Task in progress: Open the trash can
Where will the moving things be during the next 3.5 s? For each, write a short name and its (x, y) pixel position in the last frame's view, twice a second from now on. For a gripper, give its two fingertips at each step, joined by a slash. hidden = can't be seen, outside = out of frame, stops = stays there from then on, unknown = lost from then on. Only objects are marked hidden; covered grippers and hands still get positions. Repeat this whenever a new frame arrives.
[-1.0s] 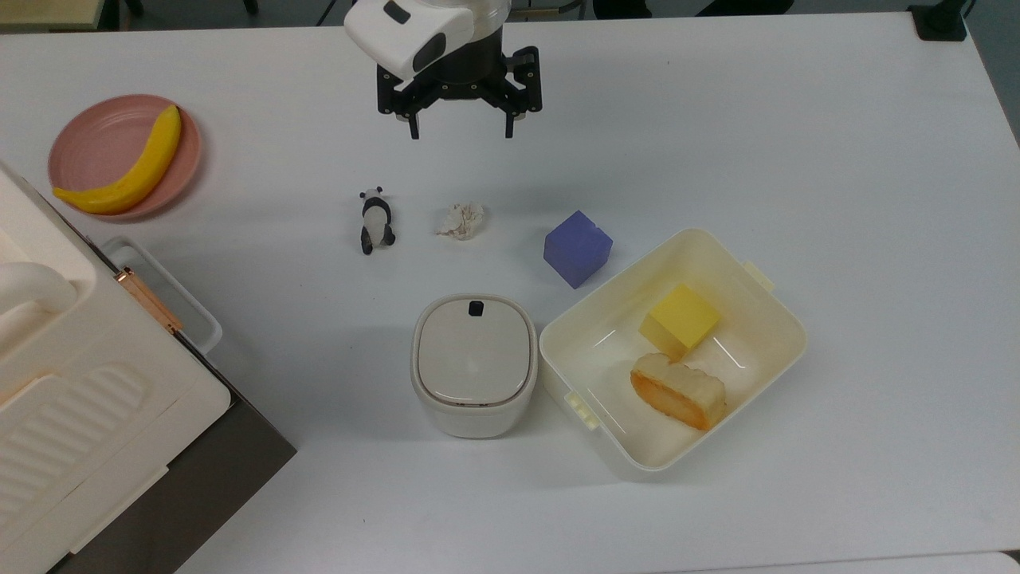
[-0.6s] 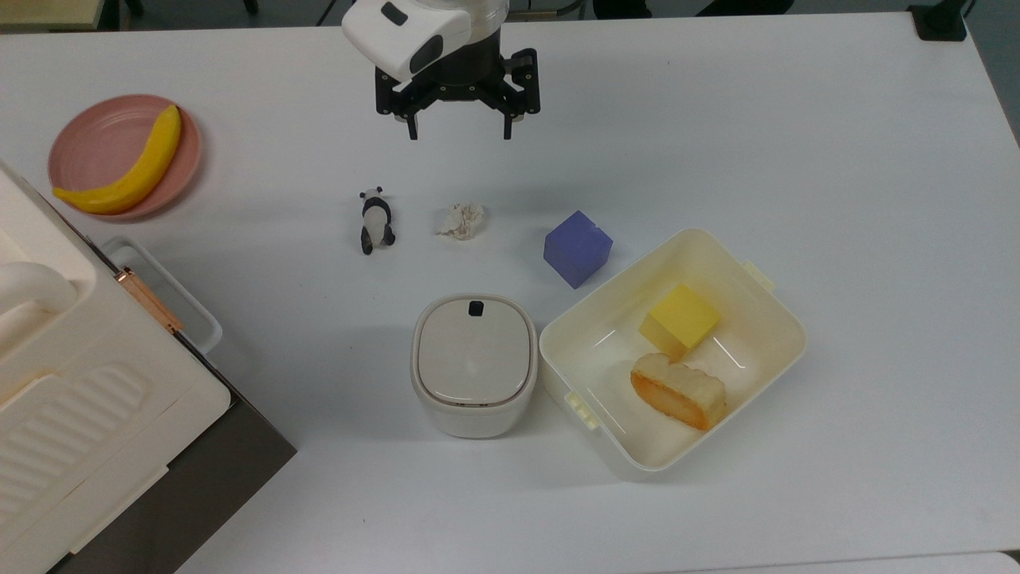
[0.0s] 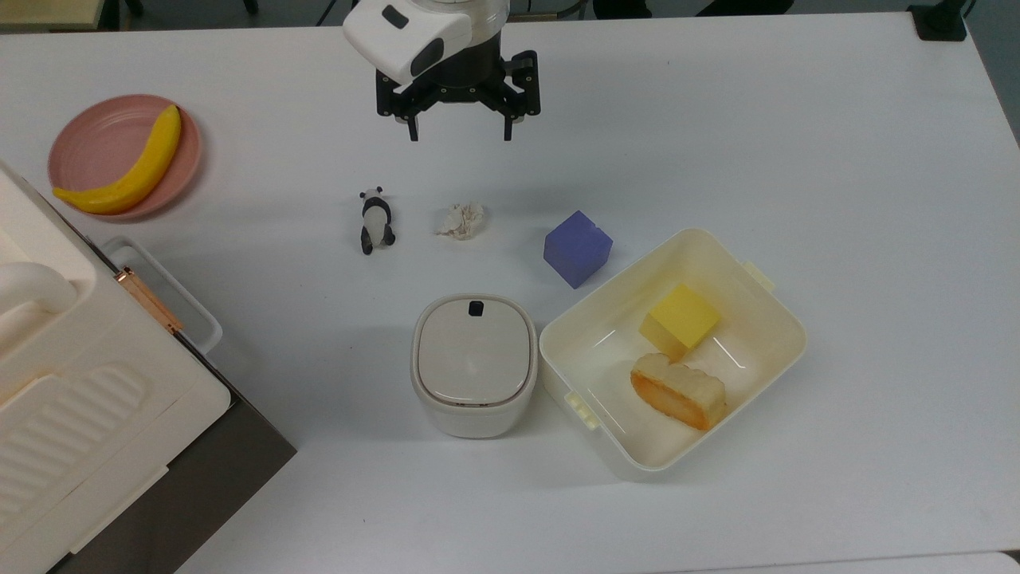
gripper: (421, 136)/(505, 136) (422, 137)/(506, 136) (424, 138)/(508, 137) (444, 145)/(487, 143) (460, 171)/(473, 170) (461, 290)/(476, 290) (461, 316)/(478, 316) (415, 257)/(449, 260)

